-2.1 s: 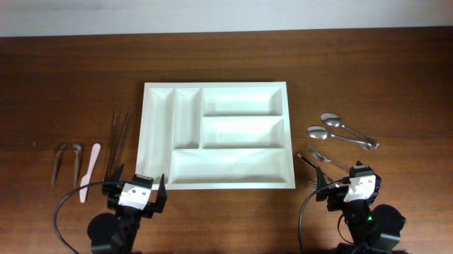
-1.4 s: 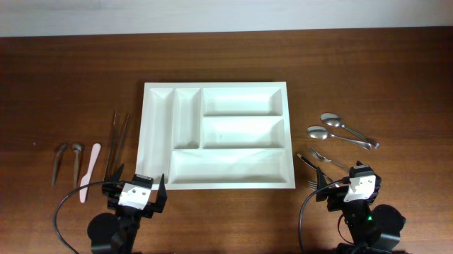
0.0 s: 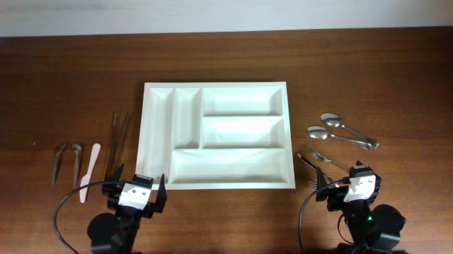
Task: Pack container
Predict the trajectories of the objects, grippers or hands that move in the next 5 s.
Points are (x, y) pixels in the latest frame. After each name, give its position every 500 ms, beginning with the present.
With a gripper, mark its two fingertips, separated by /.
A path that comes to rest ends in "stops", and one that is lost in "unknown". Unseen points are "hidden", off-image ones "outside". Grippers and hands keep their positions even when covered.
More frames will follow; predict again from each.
robot's left gripper: (124, 166)/(161, 175) (124, 166)/(161, 175) (124, 166)/(161, 175) (133, 167)/(168, 177) (118, 160)/(157, 163) (84, 121)/(123, 119) (96, 123)/(130, 119) stops
robot's right gripper: (319, 168)/(355, 163) (319, 168)/(355, 163) (319, 168)/(355, 163) (312, 171)/(347, 162) (318, 168)/(354, 161) (345, 118)/(383, 122) (338, 106)/(372, 113) (339, 102)/(373, 109) (340, 101)/(373, 109) (347, 108)/(383, 115) (349, 121)/(387, 122)

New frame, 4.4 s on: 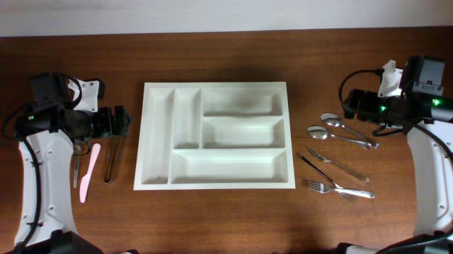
silver spoon: (338, 138) (338, 138) (338, 138) (338, 138) (338, 138) (337, 136) (329, 124) (326, 107) (315, 107) stops
robot's right gripper: (344, 105)/(380, 112) (352, 119)/(390, 122) (335, 136)/(364, 133) (332, 135)/(357, 126) (328, 137)/(343, 126) (328, 138)/(339, 131) (328, 130)/(328, 130) (316, 96)/(316, 96) (296, 87)/(296, 87) (309, 104)/(320, 97) (309, 111)/(312, 109)

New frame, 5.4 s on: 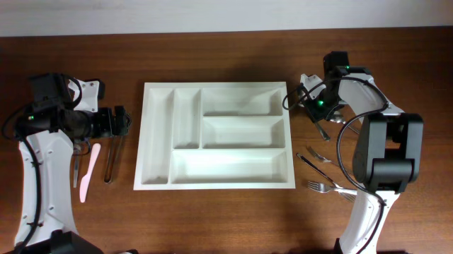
silver spoon: (313, 116) (319, 99) (256, 97) (248, 107) (239, 107) stops
silver spoon: (350, 128) (350, 128) hidden hidden (350, 128) (350, 128) (350, 128) (350, 128) (348, 128) (324, 115) (285, 92)
robot's right gripper: (310, 116)/(311, 116) (317, 99)/(318, 99) (258, 95)/(258, 95) (250, 106)/(251, 99) (310, 67)/(333, 50) (359, 116)/(385, 110) (342, 129)/(358, 118) (337, 126)/(349, 117) (337, 125)/(345, 120) (345, 114)/(345, 114) (281, 78)/(281, 78)

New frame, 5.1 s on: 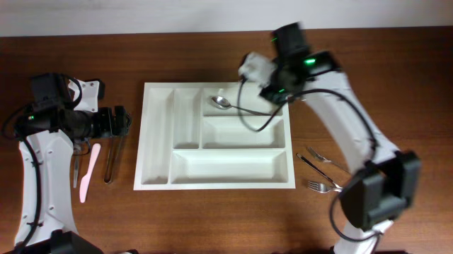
silver spoon: (277, 87) (263, 95) (248, 102) (239, 107) stops
silver fork: (337, 164) (337, 164) (337, 164) (337, 164) (337, 164) (337, 164) (336, 162) (335, 160) (315, 137) (269, 122) (248, 133)
robot's right gripper: (263, 87)/(263, 87) (244, 101)/(244, 101) (242, 95)/(249, 76) (358, 54)/(391, 35) (339, 138)/(358, 129) (336, 159)/(350, 147) (327, 166)/(337, 156) (330, 159)/(330, 159) (330, 122)/(330, 122) (254, 117)/(254, 117) (244, 134)/(246, 120)

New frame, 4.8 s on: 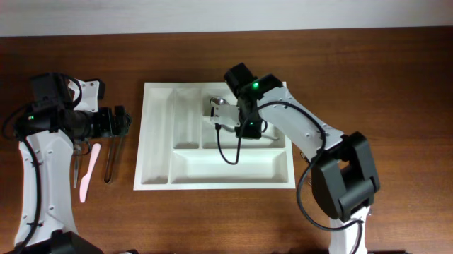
silver fork: (326, 182) (326, 182) (326, 182) (326, 182) (326, 182) (328, 175) (331, 156) (327, 132) (287, 131) (244, 135) (241, 139)
silver fork: (340, 196) (340, 196) (340, 196) (340, 196) (340, 196) (347, 185) (347, 174) (341, 166) (325, 172) (314, 176) (314, 176)
robot's right gripper: (242, 133)/(242, 128) (263, 109)/(269, 93) (355, 109)/(379, 95) (333, 182)/(347, 172) (319, 182)/(330, 172) (323, 172)/(324, 171) (327, 162)/(327, 162) (322, 116)/(322, 116) (284, 111)/(285, 111) (237, 123)/(237, 122) (242, 135)/(245, 115)

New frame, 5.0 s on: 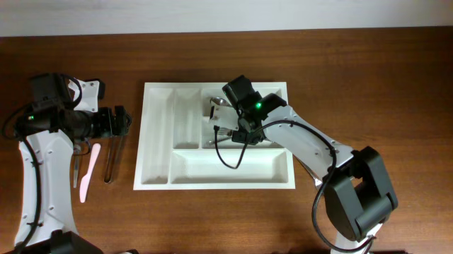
silver fork: (314, 176) (314, 176) (314, 176) (314, 176) (314, 176) (319, 164) (319, 142) (278, 127) (248, 133) (244, 133) (244, 133)
robot's right gripper: (242, 135)/(245, 115) (281, 97)/(301, 63) (340, 143)/(372, 135) (315, 175)/(334, 170) (306, 183)/(318, 177) (314, 171)/(314, 171) (325, 141)/(325, 141) (268, 124)/(268, 124) (251, 136)/(251, 128) (253, 104)/(265, 83) (279, 52)/(318, 33)

